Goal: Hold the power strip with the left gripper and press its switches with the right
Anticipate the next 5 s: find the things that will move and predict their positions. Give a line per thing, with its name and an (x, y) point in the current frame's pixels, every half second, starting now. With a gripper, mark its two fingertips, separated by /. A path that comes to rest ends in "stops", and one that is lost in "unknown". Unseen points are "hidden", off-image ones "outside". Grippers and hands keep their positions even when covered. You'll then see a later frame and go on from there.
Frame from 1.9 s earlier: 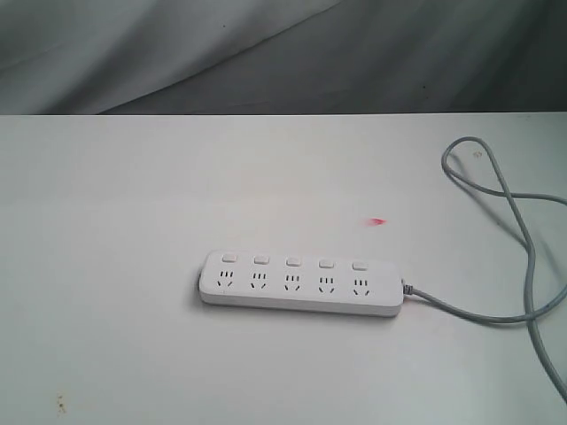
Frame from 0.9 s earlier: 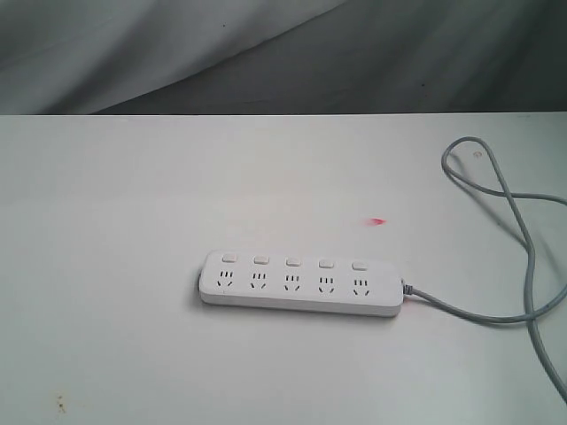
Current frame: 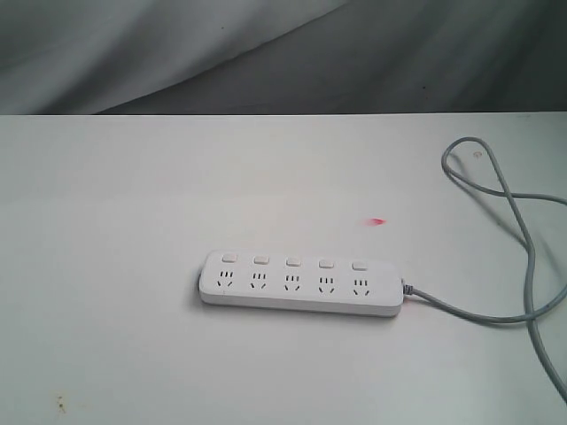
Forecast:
robot's left gripper: outside outside outside outside (0, 157)/(0, 157) (93, 219)/(93, 219) (155, 249)/(153, 253) (179, 237)/(147, 291) (210, 237)/(185, 291) (221, 244)/(197, 298) (232, 255)/(208, 309)

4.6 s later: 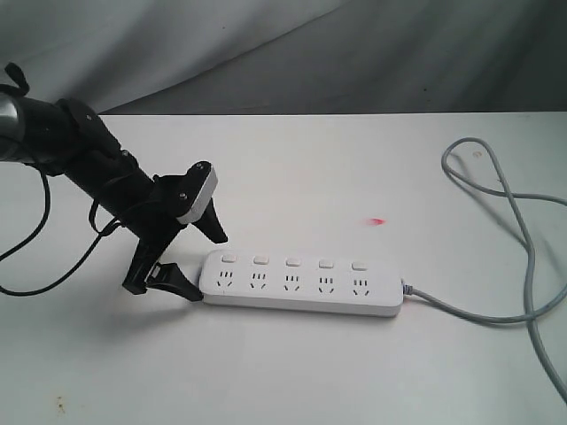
robot's left gripper: (225, 244)/(201, 298) (232, 256)/(208, 308) (233, 255)/(213, 303) stops

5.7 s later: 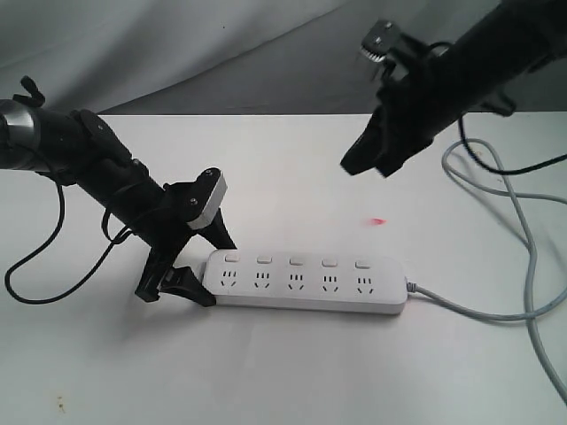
robot's right gripper: (353, 161)/(353, 161) (242, 239)/(259, 204) (230, 242)/(247, 206) (228, 251)/(245, 215) (228, 249)/(247, 213) (223, 250)/(241, 213) (219, 251)/(236, 213) (223, 252)/(240, 214) (228, 257)/(245, 219) (234, 260)/(250, 222) (229, 259)/(245, 220)

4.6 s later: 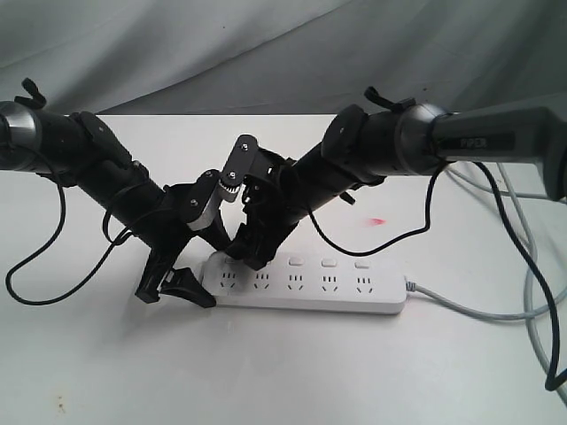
robot's right gripper: (232, 261)/(248, 222) (228, 258)/(244, 218) (250, 227)/(266, 188) (257, 255)/(269, 217) (258, 249)/(270, 211) (258, 254)/(270, 216) (261, 261)/(271, 222) (263, 242)/(273, 202) (293, 239)/(303, 201) (291, 251)/(302, 214) (290, 259)/(302, 224)

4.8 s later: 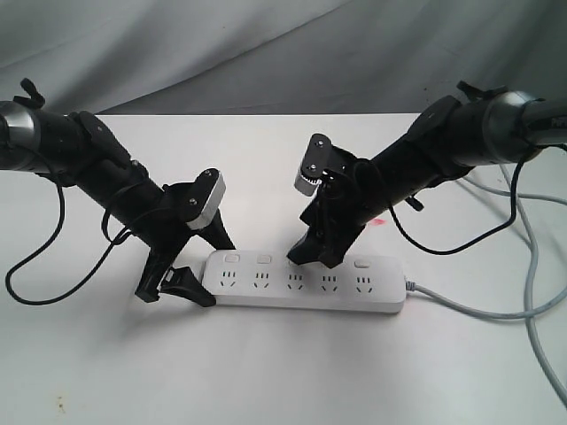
robot's right gripper: (291, 259)/(302, 223) (292, 258)/(304, 222) (289, 243)/(300, 204) (317, 253)/(327, 217) (321, 254)/(331, 218) (326, 261)/(336, 226) (326, 264)/(336, 227) (317, 258)/(328, 221) (360, 221)/(370, 187) (351, 247)/(362, 213) (354, 250)/(364, 215)

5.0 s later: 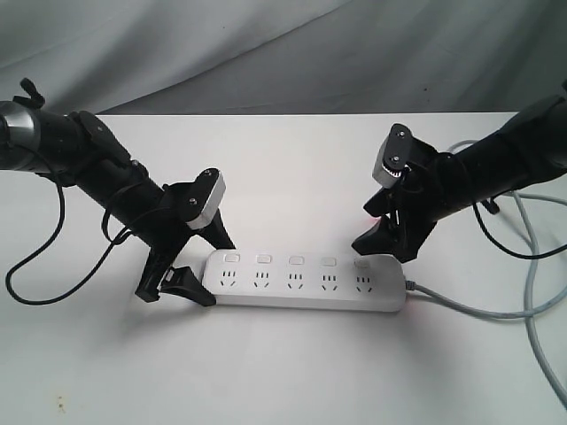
robot's right gripper: (354, 250)/(364, 215) (353, 262)/(363, 229) (352, 265)/(365, 234) (358, 262)/(372, 232) (364, 264)/(378, 232) (370, 137)/(398, 102) outside outside stops

